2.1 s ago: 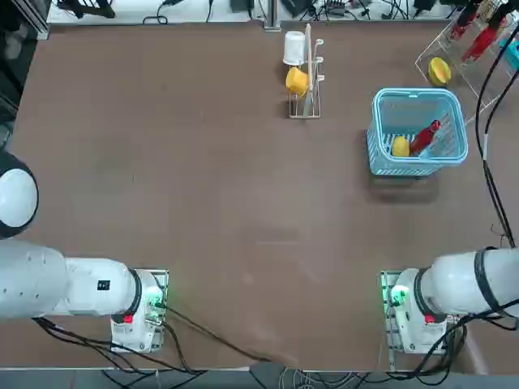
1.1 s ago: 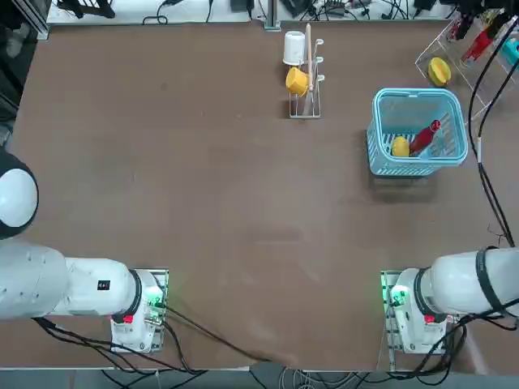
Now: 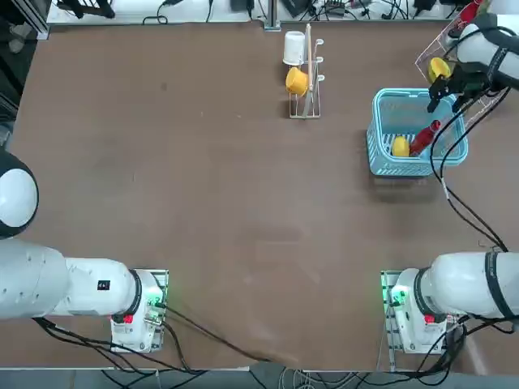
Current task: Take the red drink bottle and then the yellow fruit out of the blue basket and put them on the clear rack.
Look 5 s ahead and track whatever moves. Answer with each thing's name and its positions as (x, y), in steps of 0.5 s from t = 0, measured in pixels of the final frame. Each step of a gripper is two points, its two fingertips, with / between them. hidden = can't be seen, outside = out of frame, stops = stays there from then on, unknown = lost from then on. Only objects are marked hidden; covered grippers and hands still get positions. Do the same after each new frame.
red drink bottle: (423, 139) (423, 139) (423, 139) (437, 118) (450, 98) (467, 78) (493, 68) (508, 73) (511, 72) (508, 70) (505, 73)
right gripper: (430, 111)/(454, 111) (424, 125)/(447, 126) (425, 129)/(442, 130) (441, 105)/(457, 106) (456, 81)/(472, 82) (476, 58)/(491, 60) (500, 44)/(513, 47) outside outside outside outside

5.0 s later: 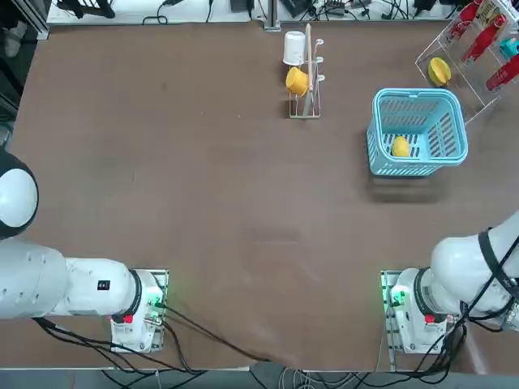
right gripper: outside outside (516, 57)/(517, 61) (514, 58)/(517, 62) (512, 60)/(517, 64) (513, 57)/(517, 62) outside outside (436, 84)/(461, 85) (430, 94)/(454, 95) (416, 114)/(439, 114)

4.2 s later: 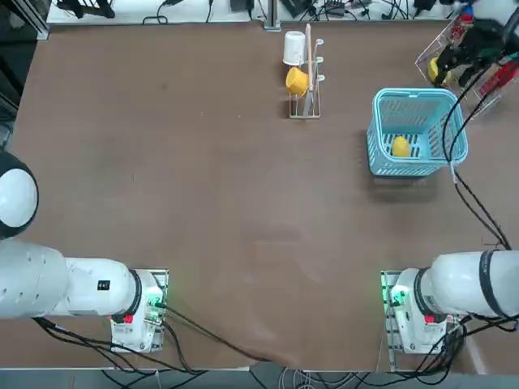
right gripper: (436, 84)/(461, 85) (423, 104)/(447, 105) (410, 124)/(432, 124) (399, 139)/(420, 139) (394, 145)/(415, 144) (393, 147)/(413, 146) (391, 148)/(412, 148) (390, 149)/(411, 149) stops

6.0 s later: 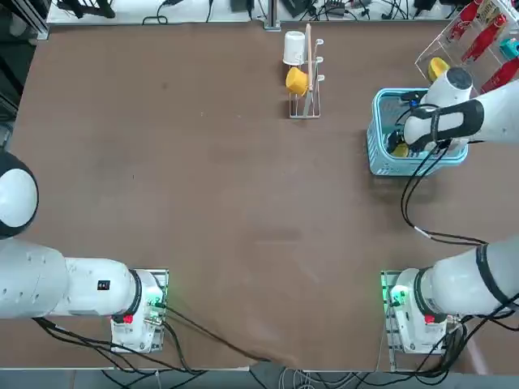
yellow fruit: (400, 148) (407, 138) (418, 123) (439, 93) (458, 85) (476, 80) (476, 87) (472, 93) (468, 97) (465, 100) (465, 100)
right gripper: (390, 151)/(409, 152) (397, 139)/(417, 139) (408, 123)/(429, 121) (427, 92)/(451, 90) (446, 85)/(470, 82) (462, 83)/(487, 78) (462, 91)/(486, 85) (459, 97)/(482, 92) (457, 99)/(478, 95) stops

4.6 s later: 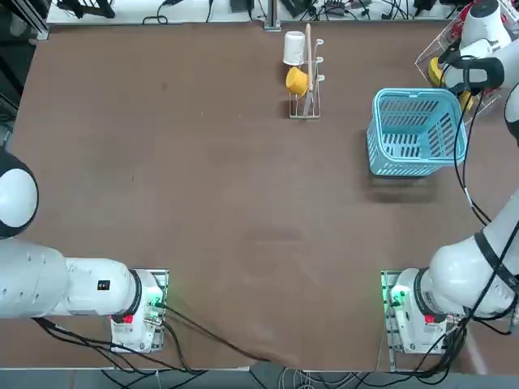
right gripper: (455, 101)/(475, 97) (455, 102)/(475, 98) (455, 102)/(476, 98) (454, 103)/(477, 99) (453, 102)/(478, 98) (454, 96)/(478, 89) (454, 86)/(478, 75) (461, 64)/(485, 55) (471, 44)/(499, 37) (472, 32)/(501, 29) (467, 26)/(497, 25)

